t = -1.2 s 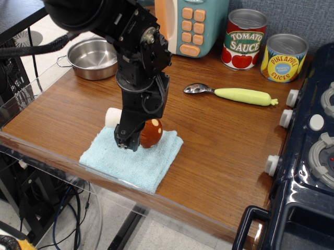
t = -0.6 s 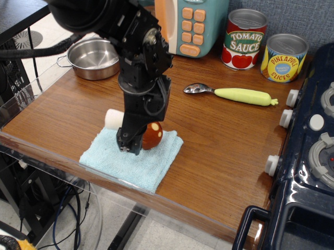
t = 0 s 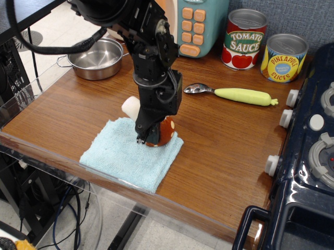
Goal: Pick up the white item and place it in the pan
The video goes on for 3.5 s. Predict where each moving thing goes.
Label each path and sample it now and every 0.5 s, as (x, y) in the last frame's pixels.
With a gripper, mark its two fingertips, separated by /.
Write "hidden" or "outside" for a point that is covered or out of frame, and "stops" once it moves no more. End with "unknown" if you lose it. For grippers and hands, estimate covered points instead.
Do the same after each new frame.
toy mushroom with white stem: (152, 124) (138, 106) (121, 65) (102, 38) (92, 30) (91, 40) (91, 49) (91, 54)
black robot gripper: (148, 144)/(162, 119) (136, 122)/(145, 102) (122, 80)/(130, 61) (107, 52)/(113, 35) (99, 43)/(104, 27) (100, 53)/(103, 37) (100, 63)/(102, 46) (102, 59)/(98, 39)

